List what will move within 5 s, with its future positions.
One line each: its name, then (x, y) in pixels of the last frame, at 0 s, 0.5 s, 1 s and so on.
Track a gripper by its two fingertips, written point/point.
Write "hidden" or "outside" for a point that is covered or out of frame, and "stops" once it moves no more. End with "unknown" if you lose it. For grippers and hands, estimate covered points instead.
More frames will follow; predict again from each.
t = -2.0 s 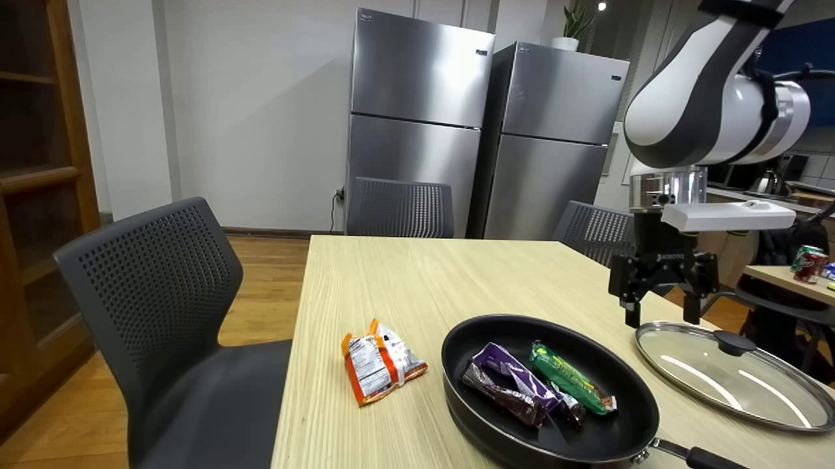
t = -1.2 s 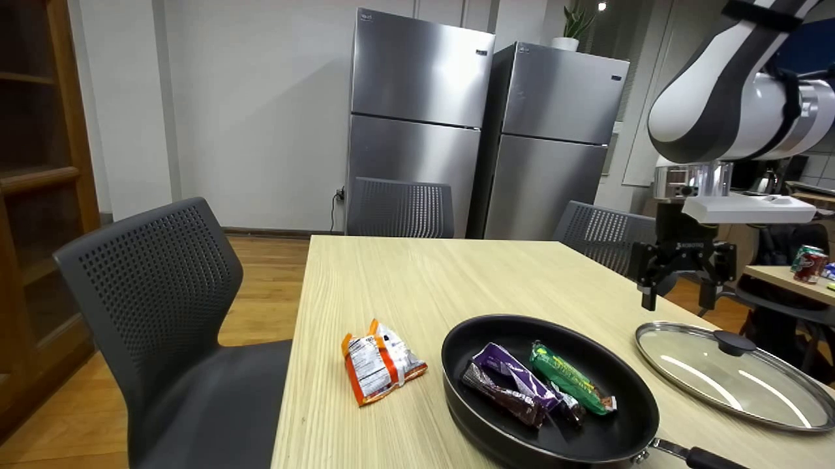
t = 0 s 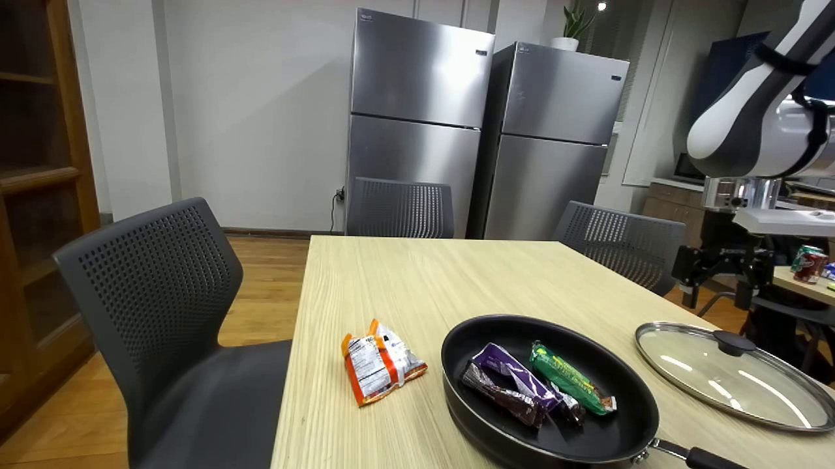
glass lid with black knob: (736, 377) (736, 377) (736, 377) (736, 377) (736, 377) (736, 376) (734, 376) (727, 367) (712, 351) (699, 335) (689, 324)
gripper: (738, 308)/(692, 308) (753, 321)/(707, 321) (760, 331)/(714, 331) (758, 338)/(713, 337) (756, 344)/(711, 343) (752, 346)/(712, 345) (746, 348)/(716, 347) (736, 345)/(707, 345) (719, 325)/(691, 326) (707, 306)/(680, 308) (696, 295)/(671, 299)

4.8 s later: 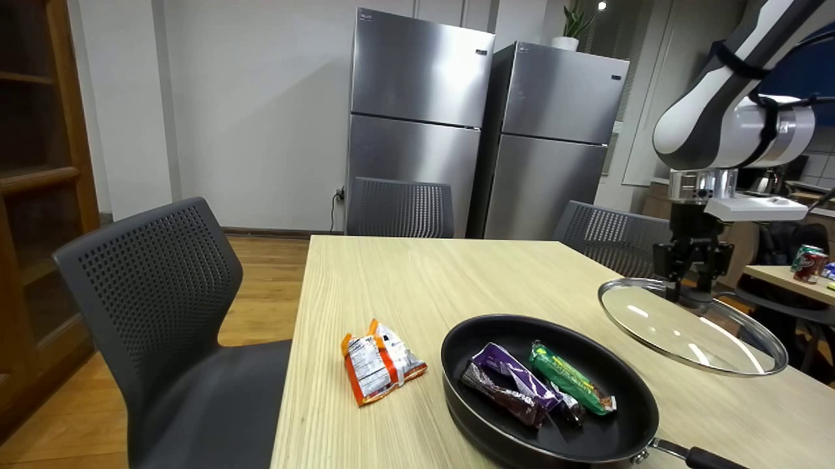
glass lid with black knob: (693, 327) (683, 318) (680, 304) (662, 308) (644, 313) (618, 325) (592, 337) (572, 352) (558, 367) (556, 377) (555, 378)
gripper: (700, 299)/(675, 302) (691, 289)/(667, 294) (687, 274)/(663, 279) (672, 272)/(649, 277) (649, 279)/(628, 286) (622, 289)/(602, 297) (595, 296)/(577, 307) (571, 303)/(554, 317) (557, 317)/(540, 333) (556, 325)/(540, 342) (555, 325)/(539, 342)

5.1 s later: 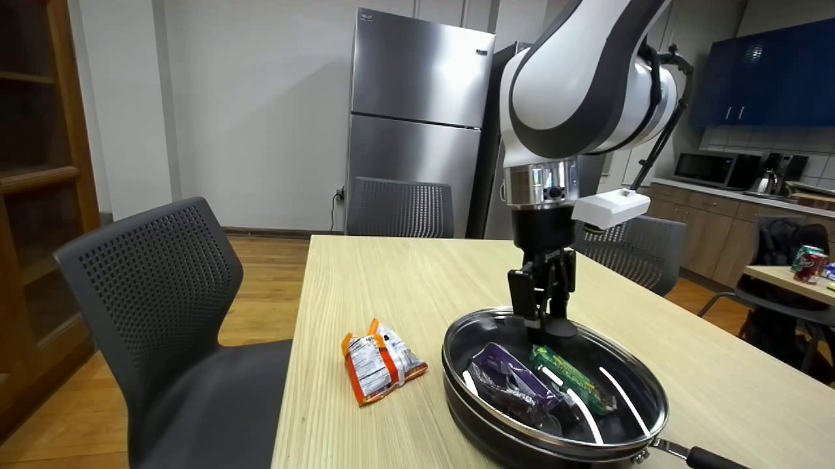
gripper: (555, 326)/(539, 343) (554, 329)/(537, 345) (553, 333)/(536, 349) (553, 333)/(536, 350) (554, 334)/(537, 350) (560, 327)/(536, 351) (562, 320)/(537, 343) (571, 291)/(545, 310) (596, 266)/(570, 281) (629, 253)/(604, 264) (649, 246)/(624, 256)

